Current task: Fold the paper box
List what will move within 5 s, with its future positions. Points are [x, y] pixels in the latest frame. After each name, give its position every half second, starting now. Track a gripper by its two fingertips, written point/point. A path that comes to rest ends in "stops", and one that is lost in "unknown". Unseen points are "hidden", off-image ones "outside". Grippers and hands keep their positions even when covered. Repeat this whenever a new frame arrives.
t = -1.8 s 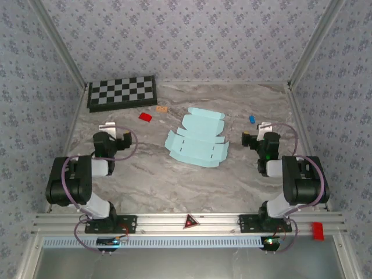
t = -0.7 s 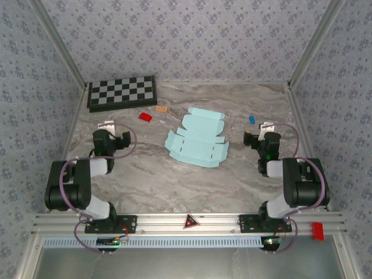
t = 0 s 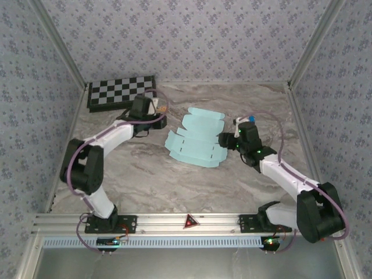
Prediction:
light blue paper box: [198, 138] [198, 138] [197, 143] [196, 147] [194, 150] [192, 150] [191, 151] [190, 154] stops
robot's left gripper: [159, 121]/[164, 121] [186, 125]/[186, 125] [183, 137]/[183, 137] [180, 153]/[180, 153] [185, 153]/[185, 153] [177, 140]/[177, 140] [171, 151]/[171, 151] [177, 167]/[177, 167] [181, 169]/[183, 169] [175, 136]/[182, 136] [169, 128]/[178, 127]
robot's right gripper: [223, 136]/[236, 136] [211, 152]/[212, 152] [214, 154]/[214, 154] [215, 149]/[216, 149] [212, 142]/[213, 142] [213, 153]/[213, 153] [209, 149]/[209, 149] [198, 139]/[198, 139] [189, 141]/[190, 140] [196, 142]/[196, 142] [196, 146]/[196, 146]

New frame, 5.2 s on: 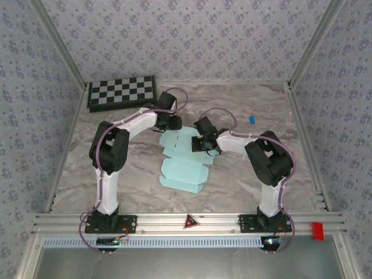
robot's left gripper: [169, 126]/[178, 126] [172, 127]/[179, 127] [177, 127]/[183, 127] [182, 127]/[187, 127] [173, 123]/[181, 124] [148, 144]/[161, 145] [156, 151]/[166, 150] [162, 148]/[169, 147] [167, 147]/[172, 147] [174, 149]/[178, 149] [173, 141]/[178, 142]

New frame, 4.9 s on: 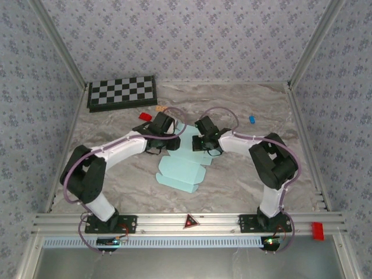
light blue paper box: [188, 155] [188, 155] [189, 155] [190, 155] [190, 155] [190, 155] [190, 155] [190, 155] [190, 155] [190, 154] [191, 148]
robot's left gripper: [171, 143]/[177, 143] [181, 153]/[181, 153] [178, 163]/[178, 163] [178, 161]/[178, 161] stops
robot's right gripper: [197, 144]/[197, 144] [199, 131]/[199, 131] [199, 138]/[199, 138] [203, 143]/[205, 143] [202, 127]/[212, 125] [201, 127]/[209, 125] [202, 133]/[208, 131] [203, 133]/[207, 132] [203, 132]/[205, 131] [204, 131]/[204, 131] [204, 126]/[204, 126]

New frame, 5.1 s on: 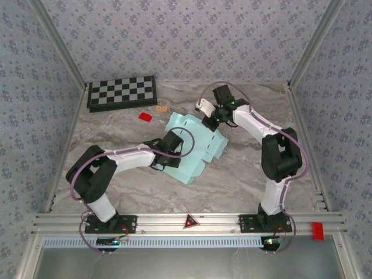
robot's left gripper: [174, 159]/[175, 160] [167, 162]/[168, 162] [170, 161]/[170, 161] [173, 159]/[173, 159] [176, 159]/[176, 159] [177, 160]/[177, 160] [168, 152]/[176, 152] [139, 141]/[149, 138] [144, 137]/[155, 135] [150, 135]/[161, 134] [158, 134]/[167, 133]
robot's right gripper: [204, 123]/[204, 122] [202, 120]/[202, 120] [198, 123]/[198, 123] [195, 126]/[196, 125] stops

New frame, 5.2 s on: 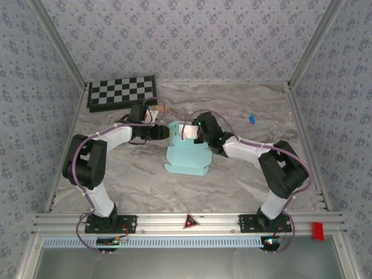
robot's left gripper: [161, 135]/[168, 134] [164, 135]/[170, 135] [167, 135]/[174, 136] [170, 137]/[176, 138] [171, 137]/[176, 138] [170, 137]/[176, 139] [169, 135]/[174, 136] [167, 132]/[173, 133] [170, 134]/[175, 136] stops

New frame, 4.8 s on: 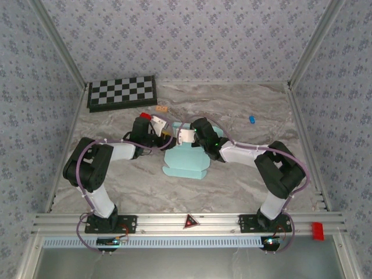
light blue paper box: [191, 149] [190, 148] [188, 146] [187, 146] [186, 146] [185, 145] [184, 145] [182, 144] [178, 143] stops
robot's left gripper: [171, 136]/[177, 139] [171, 136]/[178, 139] [167, 136]/[174, 138] [166, 136]/[172, 139] [166, 136]/[171, 137] [166, 131]/[172, 133] [168, 130]/[171, 131] [169, 130]/[170, 130] [158, 131]/[159, 131] [154, 136]/[155, 136] [154, 140]/[155, 140]
robot's right gripper: [192, 128]/[192, 128] [191, 128]/[191, 128] [190, 128]/[190, 128] [188, 129]/[188, 129] [187, 129]/[187, 129] [187, 130]/[187, 130] [186, 129]/[186, 129] [183, 129]/[184, 124] [181, 122]/[189, 109] [191, 108]/[204, 101] [196, 116]/[196, 116]

